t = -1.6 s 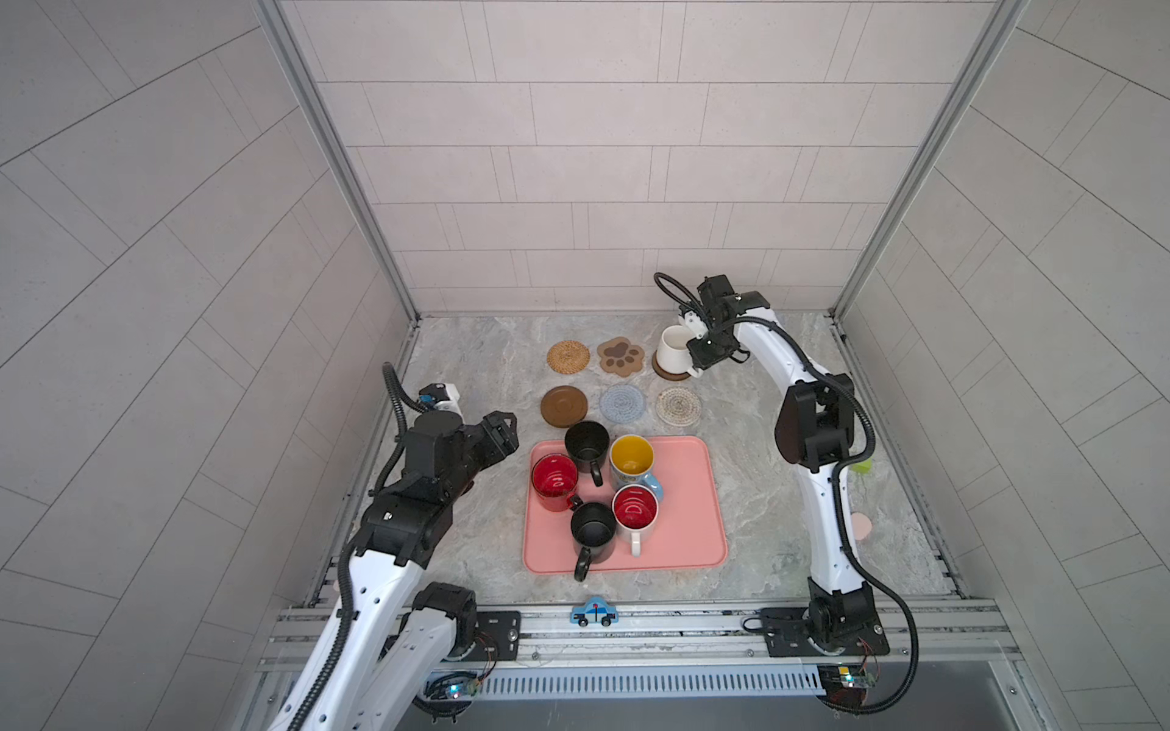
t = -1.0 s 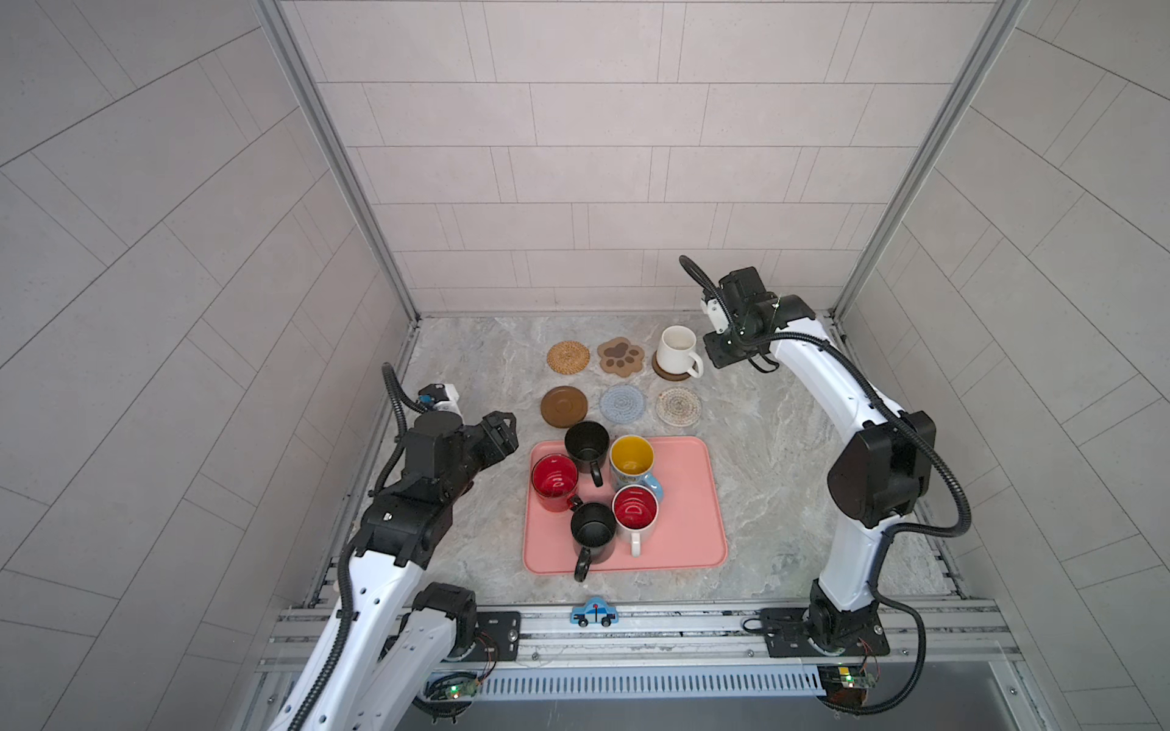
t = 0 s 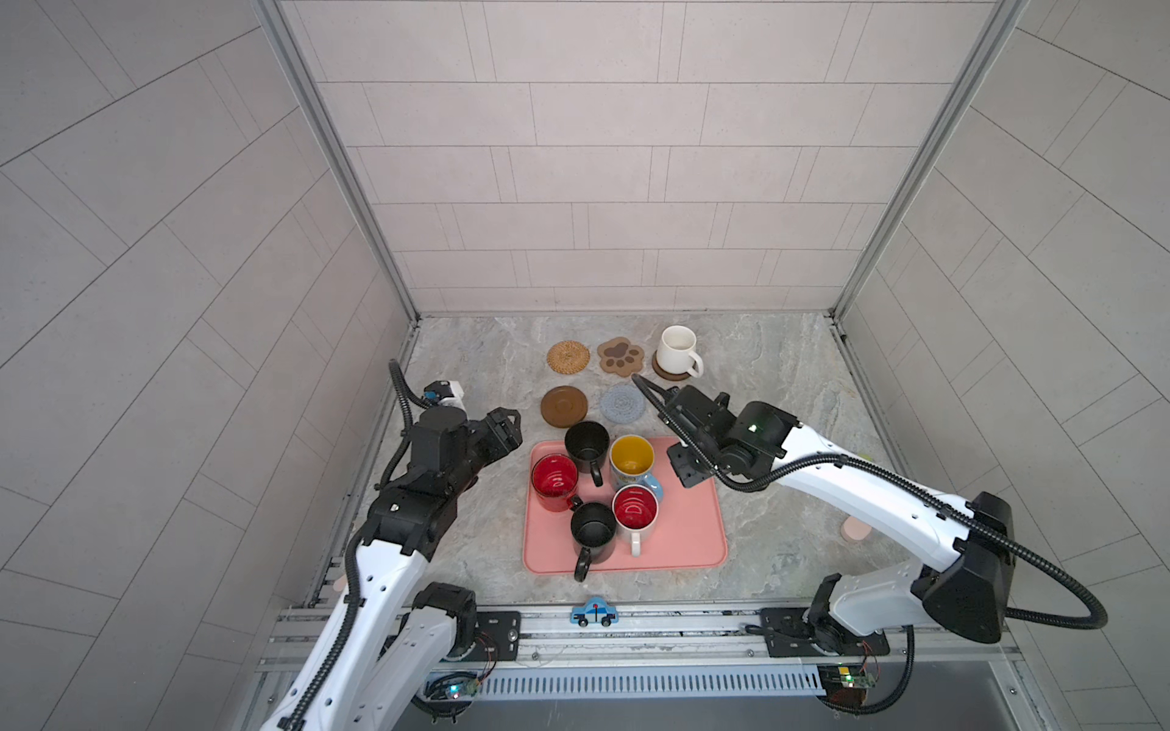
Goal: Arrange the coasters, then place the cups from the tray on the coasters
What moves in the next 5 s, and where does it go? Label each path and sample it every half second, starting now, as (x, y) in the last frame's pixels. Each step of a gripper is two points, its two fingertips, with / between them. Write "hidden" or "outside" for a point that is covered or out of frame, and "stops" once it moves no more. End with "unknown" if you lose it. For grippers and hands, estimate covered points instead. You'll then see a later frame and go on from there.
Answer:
right gripper: (673, 481)/(687, 470) (664, 488)/(678, 476) (654, 495)/(669, 482) (647, 497)/(662, 484) (648, 495)/(662, 483) (650, 492)/(661, 483) (653, 490)/(658, 484) (653, 488)/(659, 483) stops

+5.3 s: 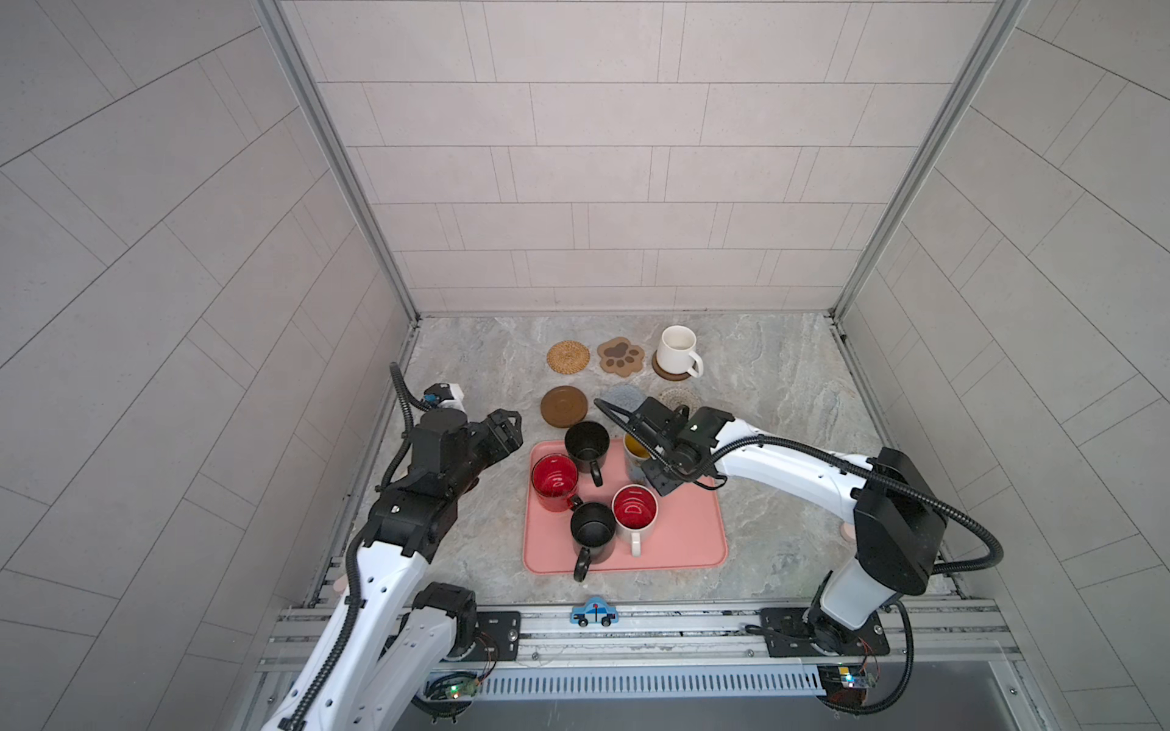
blue mug with yellow interior: (643, 453) (645, 446) (650, 448) (655, 454) (657, 455) (657, 453) (656, 451) (655, 447) (650, 431) (638, 399) (632, 372)
right gripper: (658, 481)/(664, 475) (660, 473)/(665, 468) (664, 477)/(670, 471) (669, 483)/(675, 477) (671, 484)/(676, 479) (669, 482)/(674, 477) (667, 480)/(673, 474) (666, 476)/(672, 470) (660, 460)/(666, 454) (647, 426)/(652, 421) (639, 397)/(645, 391)

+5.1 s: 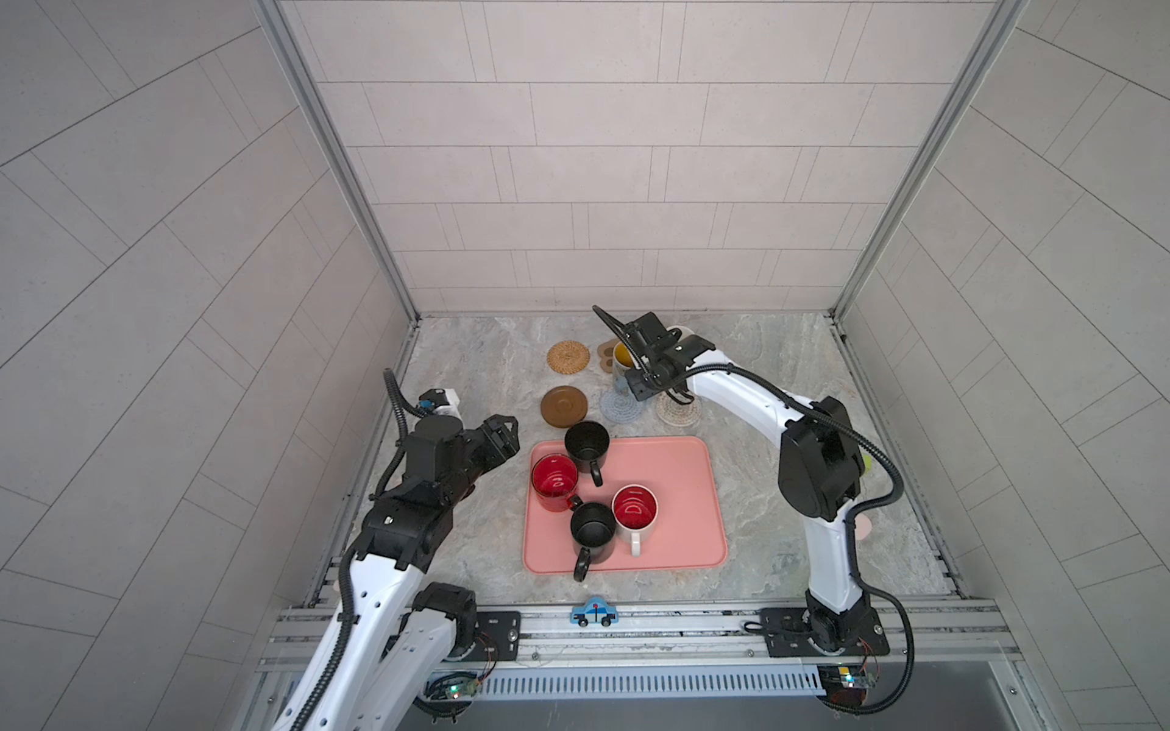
blue mug with yellow interior: (631, 367) (629, 356) (628, 346) stops
right gripper: (638, 391)/(643, 386) (634, 378)/(640, 373) (633, 368)/(639, 362) (632, 363)/(637, 357) stops

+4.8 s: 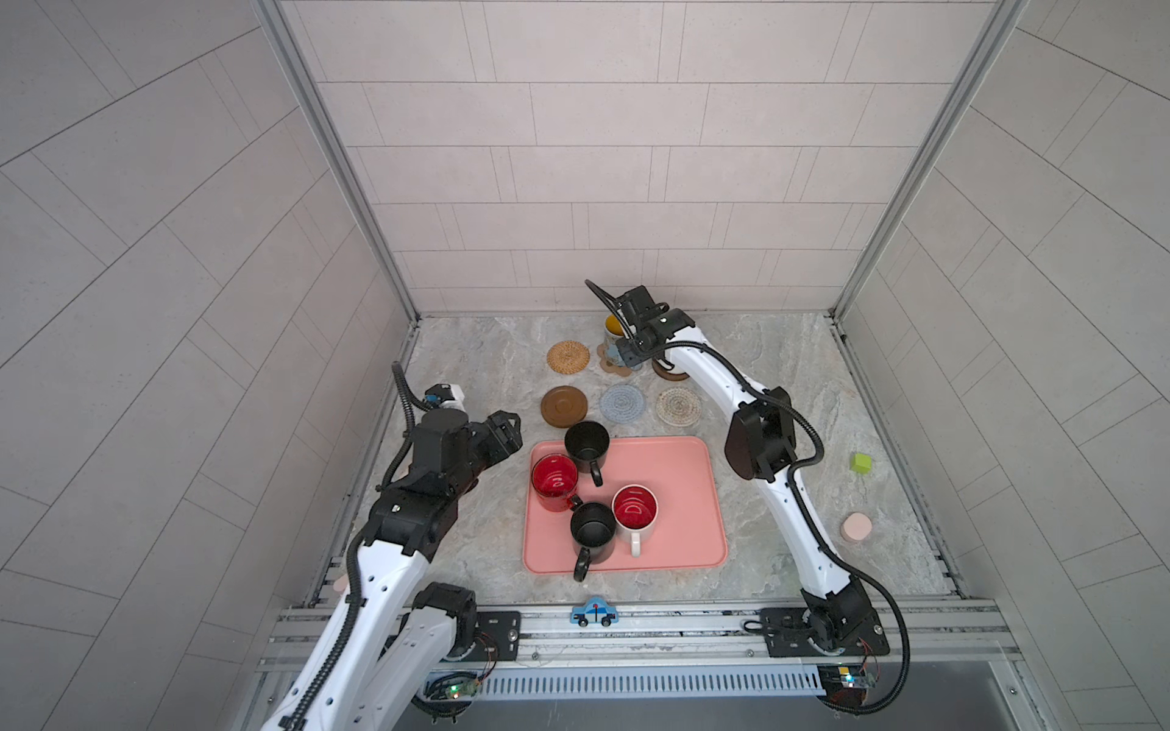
left gripper: (506, 429)/(519, 440) (505, 429)/(517, 440) (505, 429)/(517, 440) (505, 430)/(518, 441) (514, 433)/(527, 444) (551, 441)/(565, 453) (576, 450)/(595, 458) (591, 457)/(613, 463) stops
right gripper: (627, 360)/(633, 355) (629, 360)/(634, 355) (628, 362)/(641, 353) (634, 363)/(649, 352) (655, 363)/(668, 353) (683, 387)/(697, 378) (697, 404)/(711, 395) (706, 415)/(721, 406) stops

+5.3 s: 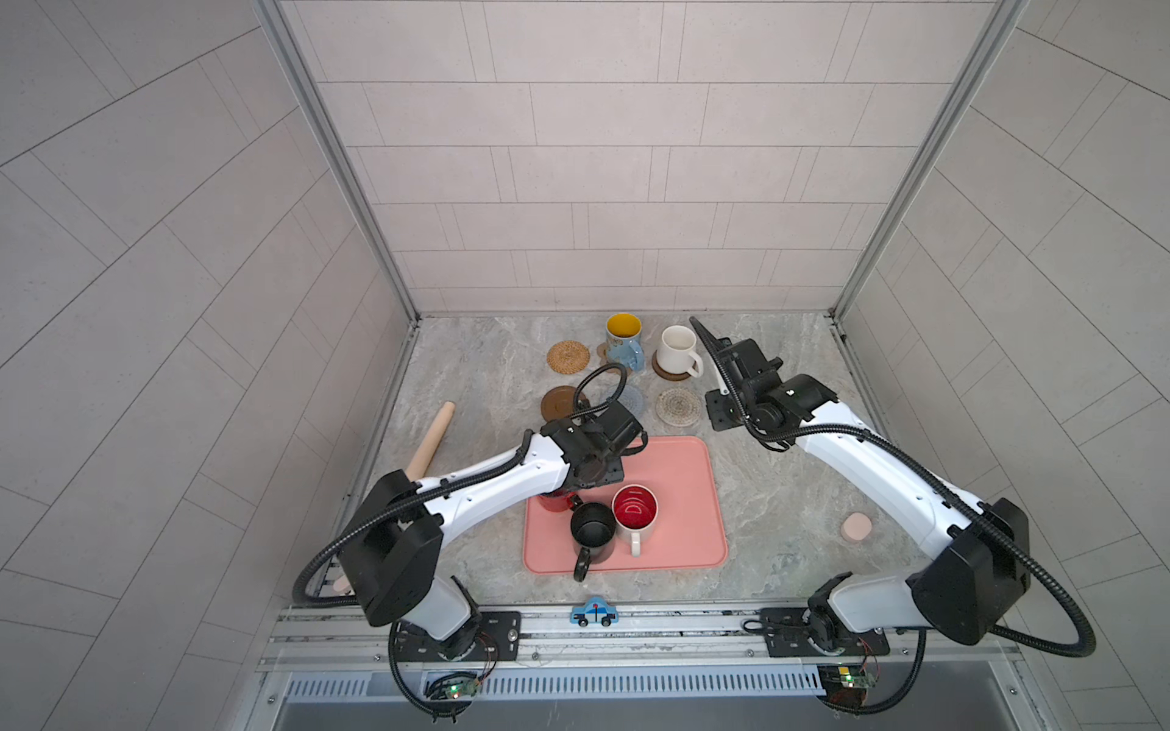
left gripper: (589, 468)/(609, 470) (592, 469)/(607, 471) (592, 467)/(601, 469) (590, 466)/(598, 467) (590, 464)/(598, 466) (588, 459)/(595, 461) (585, 454)/(593, 456) (583, 448)/(590, 450) (583, 442)/(590, 444) stops

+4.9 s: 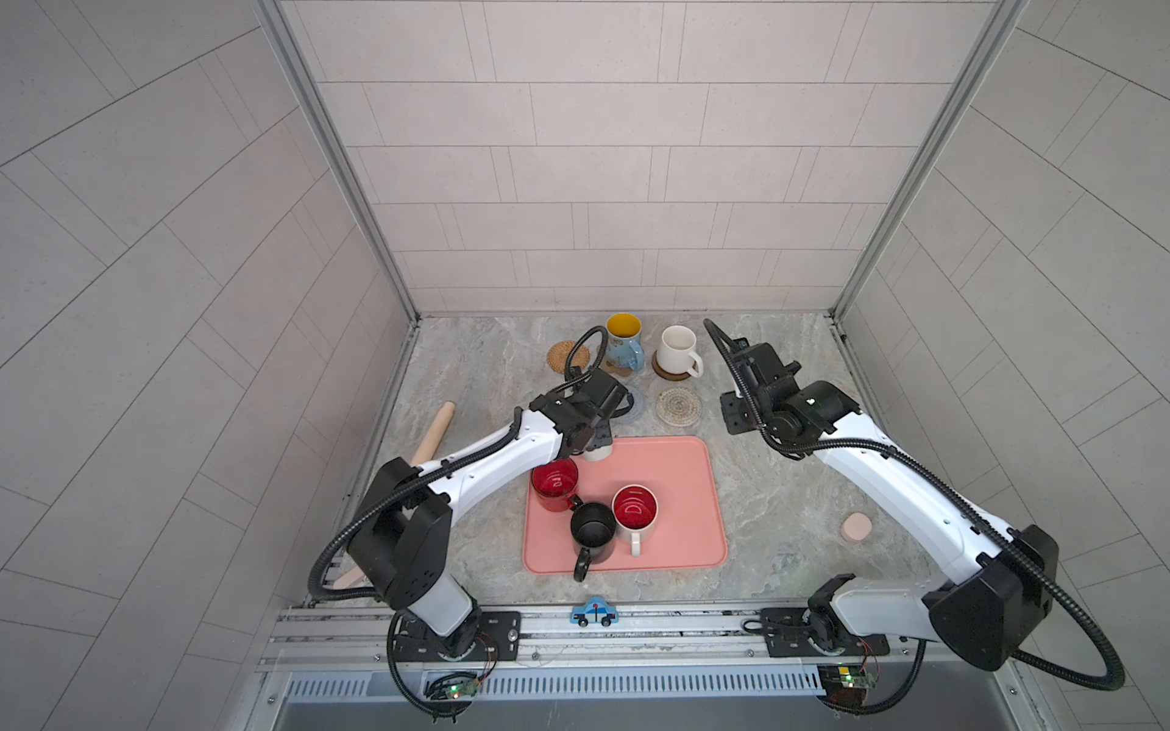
left gripper: (583, 431)/(590, 433) (593, 446)/(600, 448) (600, 457)/(607, 459) (601, 465)/(609, 467) (601, 466)/(609, 468) (601, 465)/(609, 467) (600, 463)/(607, 465) (593, 455)/(600, 457) (590, 451)/(597, 453) (598, 459)/(605, 461) (605, 466)/(612, 468)

